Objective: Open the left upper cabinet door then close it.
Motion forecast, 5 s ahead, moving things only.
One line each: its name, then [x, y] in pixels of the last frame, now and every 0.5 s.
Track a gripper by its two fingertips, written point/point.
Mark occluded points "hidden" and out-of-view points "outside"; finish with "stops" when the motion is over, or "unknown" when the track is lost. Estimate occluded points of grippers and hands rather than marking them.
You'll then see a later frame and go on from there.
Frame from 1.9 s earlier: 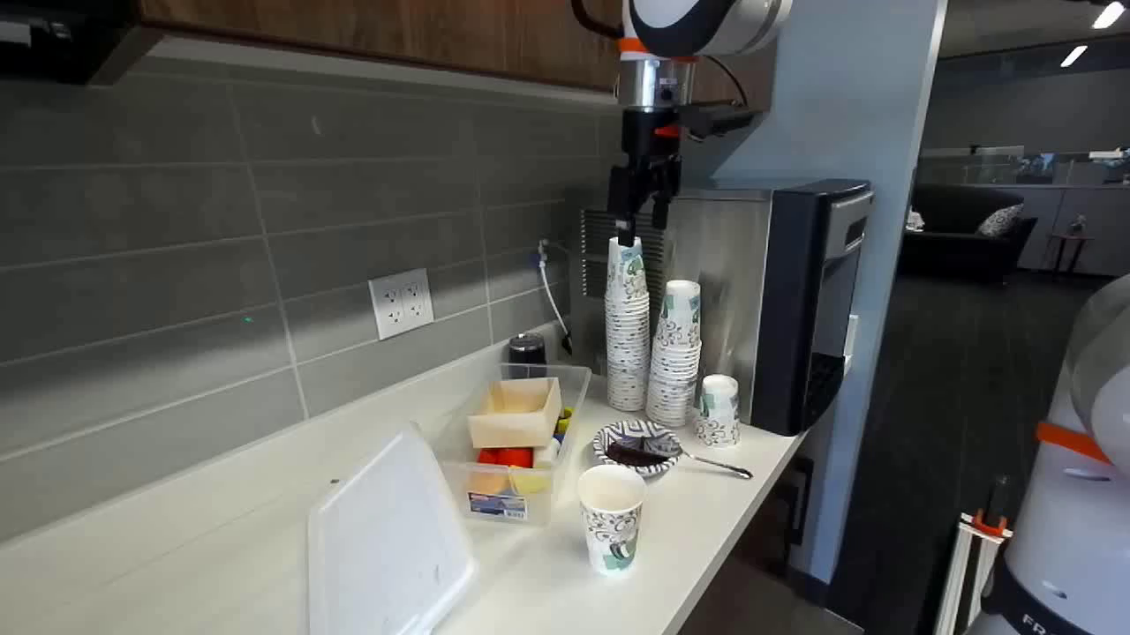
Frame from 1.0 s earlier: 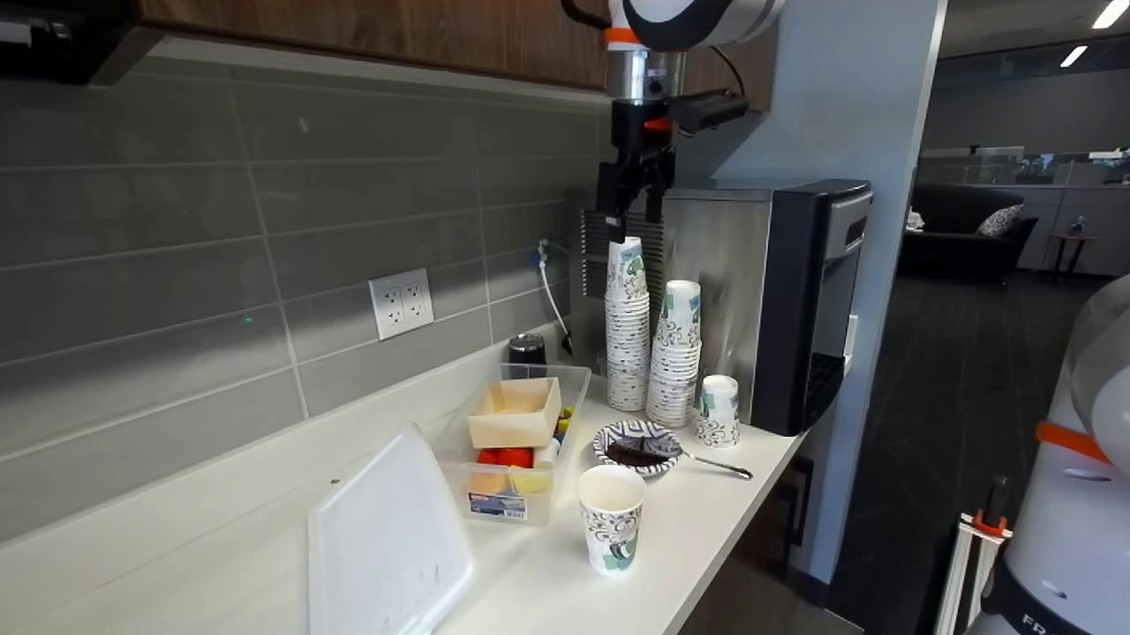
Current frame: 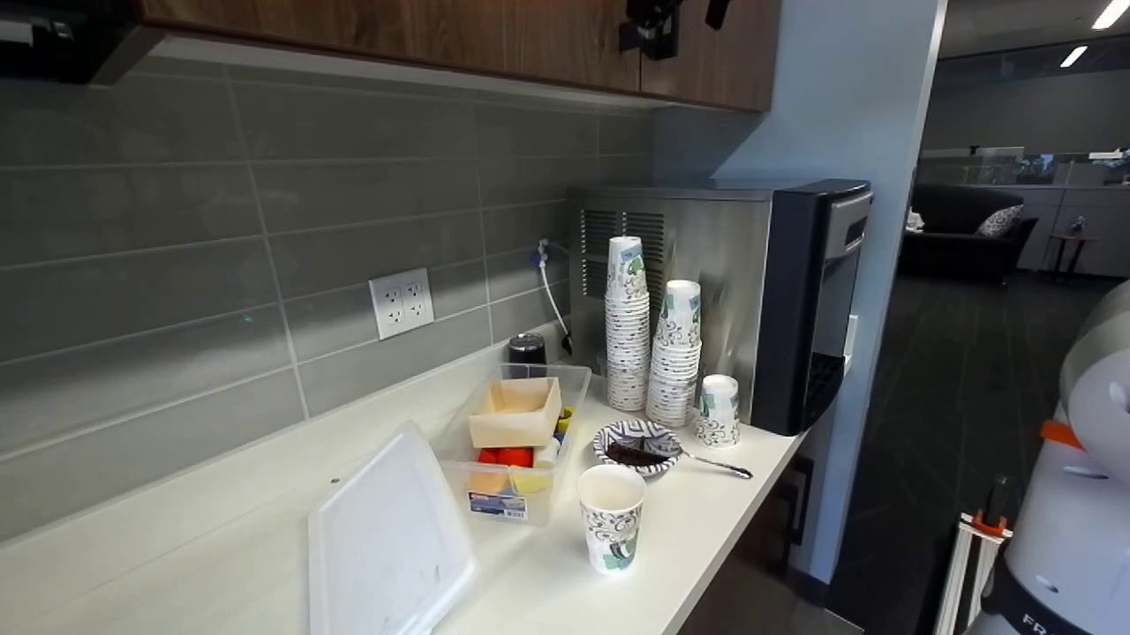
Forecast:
dark wooden cabinet door: [441, 32] [441, 32] [441, 32] [441, 32] [441, 32] [441, 32] [446, 32] [462, 29] [484, 27] [510, 25] [534, 22]
gripper: [710, 27]/[653, 56] outside outside outside outside outside outside outside outside outside outside

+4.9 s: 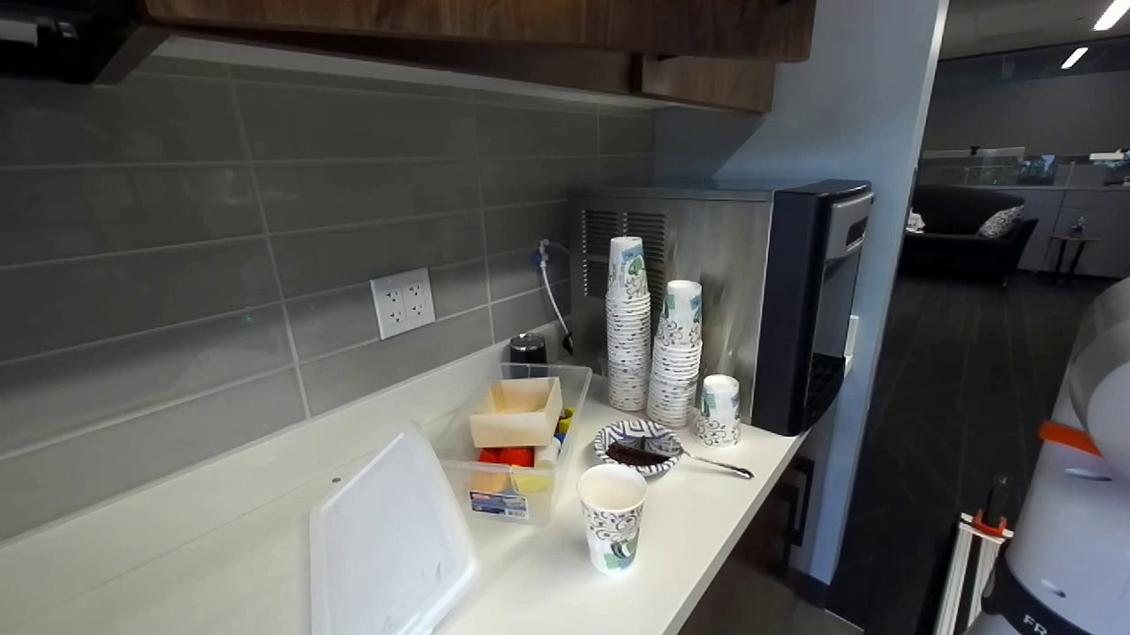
dark wooden cabinet door: [530, 23] [544, 20] [553, 18] [556, 16] [551, 18] [545, 20] [533, 22] [509, 25] [482, 28] [457, 31] [443, 32]
gripper: outside outside outside outside outside outside outside outside outside outside/[659, 12] outside/[630, 18]

